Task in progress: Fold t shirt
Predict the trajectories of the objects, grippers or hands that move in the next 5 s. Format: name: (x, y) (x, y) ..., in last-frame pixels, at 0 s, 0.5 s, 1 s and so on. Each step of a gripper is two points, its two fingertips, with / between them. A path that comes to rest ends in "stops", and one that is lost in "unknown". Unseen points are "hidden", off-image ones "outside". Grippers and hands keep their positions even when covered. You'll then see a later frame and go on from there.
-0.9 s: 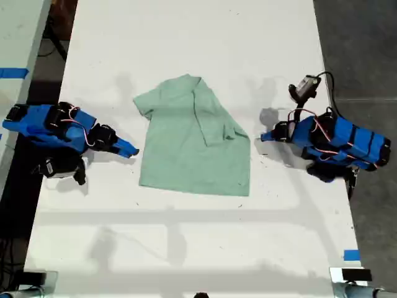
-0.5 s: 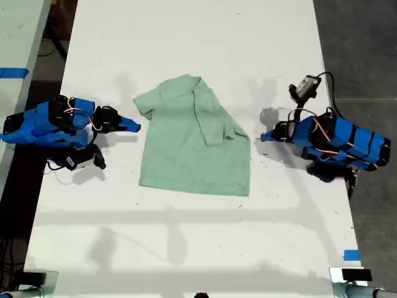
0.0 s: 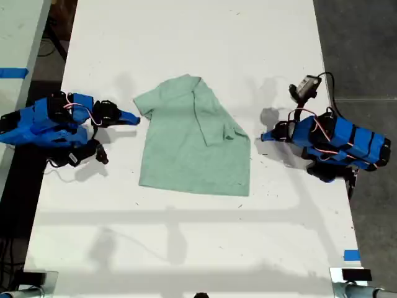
robot's left gripper: (141, 122)/(141, 122) (137, 101)/(145, 100) (143, 98)/(147, 98) (149, 91)/(149, 91) (188, 122)/(193, 122) (155, 104)/(155, 104) (141, 134)/(141, 134) stops

